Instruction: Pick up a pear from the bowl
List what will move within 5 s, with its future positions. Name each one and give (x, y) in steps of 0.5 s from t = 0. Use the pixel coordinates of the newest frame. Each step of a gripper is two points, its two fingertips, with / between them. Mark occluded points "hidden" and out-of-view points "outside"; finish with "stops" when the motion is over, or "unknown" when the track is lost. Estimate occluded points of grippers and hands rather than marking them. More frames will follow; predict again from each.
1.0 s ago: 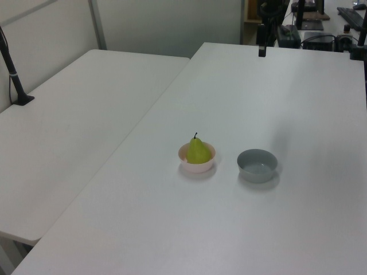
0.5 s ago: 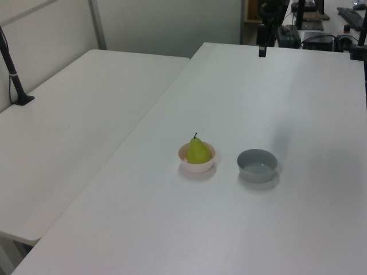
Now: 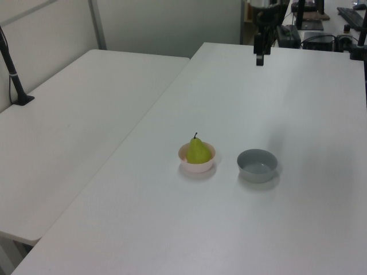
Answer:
green pear: (198, 152) (198, 152) (198, 152) (198, 152) (198, 152) (197, 153) (193, 140) (206, 107) (231, 90) (253, 92) (255, 99)
gripper: (267, 55)/(261, 65) (240, 81)/(234, 92) (223, 98)/(216, 111) (203, 128)/(195, 144) (199, 144)/(191, 160) (196, 148)/(191, 158) (193, 137)/(187, 147) (206, 99)/(200, 106) (233, 79)/(228, 85) (254, 82)/(250, 89) (254, 92)/(249, 101)

